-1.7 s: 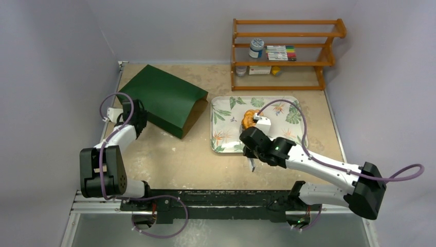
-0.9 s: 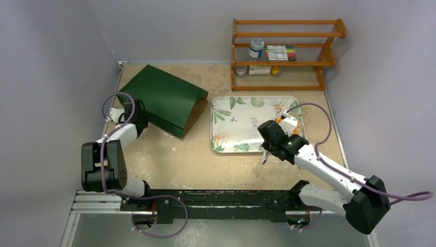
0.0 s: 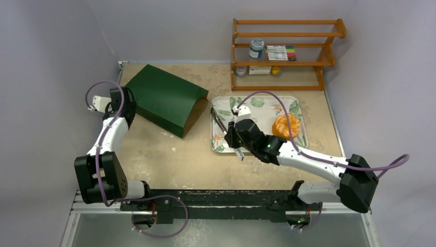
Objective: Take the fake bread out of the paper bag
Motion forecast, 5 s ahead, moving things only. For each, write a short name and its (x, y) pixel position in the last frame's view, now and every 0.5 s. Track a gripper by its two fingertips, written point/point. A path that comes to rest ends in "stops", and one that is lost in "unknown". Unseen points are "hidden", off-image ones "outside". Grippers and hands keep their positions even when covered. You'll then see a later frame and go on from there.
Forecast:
green paper bag: (166, 100) (166, 100) (166, 100) (165, 100) (164, 100) (164, 100) (164, 100) (165, 98) (165, 98) (165, 95) (164, 90)
metal tongs: (228, 134) (215, 133) (202, 132) (195, 130) (188, 127) (187, 127) (185, 128) (187, 129) (192, 132) stops
robot's left gripper: (130, 110)/(131, 107) (124, 110)/(125, 106) (120, 113)/(121, 108) (117, 112)/(119, 106) (112, 107)/(113, 98) (119, 101)/(120, 92) (122, 96)/(123, 93) (126, 94)/(126, 94) (123, 85)/(123, 85) (128, 74)/(128, 74) (131, 64)/(131, 64)
robot's right gripper: (225, 137)/(228, 136) (212, 138)/(214, 137) (198, 134)/(201, 132) (189, 132)/(194, 129) (187, 131)/(191, 128) (185, 129)/(190, 126) (185, 130)/(189, 127) (186, 131)/(190, 128) (193, 137)/(198, 135) stops

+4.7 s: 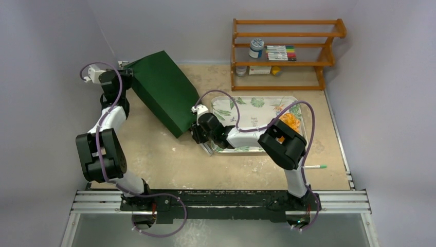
green paper bag: (164, 92) (164, 88) (161, 89) (160, 96) (162, 102) (163, 92) (162, 94) (162, 101) (162, 108) (158, 112) (157, 111)
metal tongs: (196, 134) (195, 134) (197, 136) (198, 137) (200, 139) (199, 139) (195, 138) (193, 137) (194, 136) (194, 136) (196, 126)
robot's left gripper: (130, 70)/(130, 70) (133, 62)/(133, 62) (129, 62)/(129, 62) (124, 73)/(124, 73) (119, 80)/(119, 80) (134, 59)/(134, 59) (135, 64)/(135, 64) (139, 65)/(139, 65) (136, 72)/(136, 72) (120, 88)/(120, 88) (118, 96)/(118, 96)

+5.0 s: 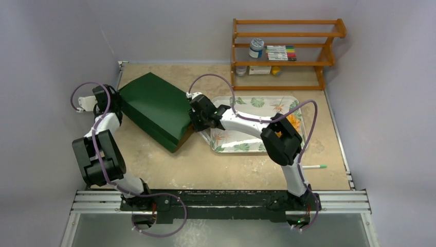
metal tongs: (196, 125) (204, 124) (204, 123) (204, 123) (202, 126) (202, 128) (203, 128) (204, 127) (205, 126) (206, 126) (200, 128)
robot's left gripper: (118, 96)/(118, 96) (122, 107)/(122, 107) (122, 106)/(122, 106) (122, 107)/(122, 107) (119, 107)/(119, 107) (116, 108)/(116, 108) stops
robot's right gripper: (195, 127)/(199, 125) (201, 125)/(206, 123) (206, 126)/(210, 124) (202, 125)/(207, 123) (201, 130)/(207, 127) (201, 135)/(208, 131) (201, 127)/(208, 123) (209, 132)/(216, 128) (212, 131)/(219, 126) (206, 132)/(213, 127) (198, 130)/(205, 126)

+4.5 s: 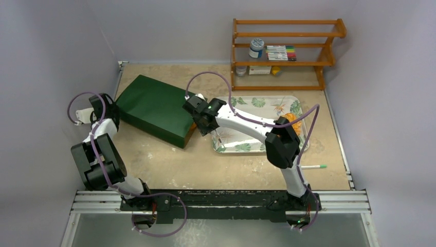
metal tongs: (206, 126) (200, 127) (194, 129) (196, 130) (203, 129) (206, 130) (209, 132) (211, 136) (209, 140) (211, 139) (214, 135)
robot's right gripper: (206, 132)/(213, 127) (198, 130)/(205, 126) (196, 137)/(203, 133) (201, 143)/(207, 139) (202, 140)/(209, 136) (205, 139)/(211, 135) (205, 140)/(212, 137) (208, 143)/(215, 140) (206, 149)/(213, 146) (211, 150)/(218, 146) (215, 140)/(223, 138)

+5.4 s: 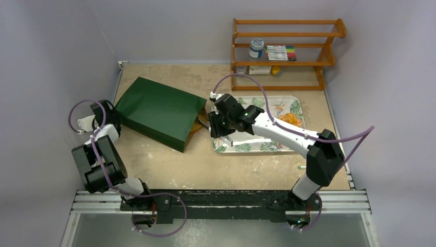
tan bread slice: (196, 121) (196, 121) (196, 121) (196, 121) (196, 121) (195, 116) (194, 116) (196, 115) (208, 112) (239, 99) (266, 100)
metal tongs: (214, 130) (214, 133) (216, 134) (217, 134) (215, 135) (214, 133) (214, 134) (220, 132) (231, 133) (254, 127) (274, 127)
robot's right gripper: (212, 135)/(219, 133) (214, 140)/(221, 137) (214, 139)/(221, 136) (216, 138)/(223, 135) (214, 142)/(221, 139) (212, 140)/(220, 137) (213, 140)/(215, 140) (217, 137)/(219, 136) (231, 143)/(233, 142) (249, 134)/(251, 134) (269, 132)/(272, 133)

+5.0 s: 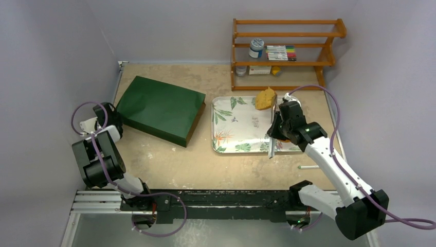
tan bread slice: (266, 99) (266, 110) (265, 111) stops
metal tongs: (274, 126) (274, 133) (266, 131) (257, 130) (245, 133) (233, 142) (225, 145) (218, 145) (209, 144) (201, 144) (199, 144)
robot's left gripper: (117, 115)/(117, 115) (121, 113)/(121, 113) (122, 112)/(122, 112) (122, 111)/(122, 111) (123, 108)/(123, 108) (123, 105)/(123, 105) (123, 102)/(123, 102) stops
robot's right gripper: (269, 132)/(271, 133) (268, 137)/(273, 139) (267, 138)/(273, 140) (268, 128)/(274, 131) (240, 138)/(245, 137) (232, 149)/(237, 146) (224, 152)/(229, 149) (217, 150)/(222, 146) (207, 152)/(212, 148) (200, 150)/(205, 145) (198, 150)/(204, 145)

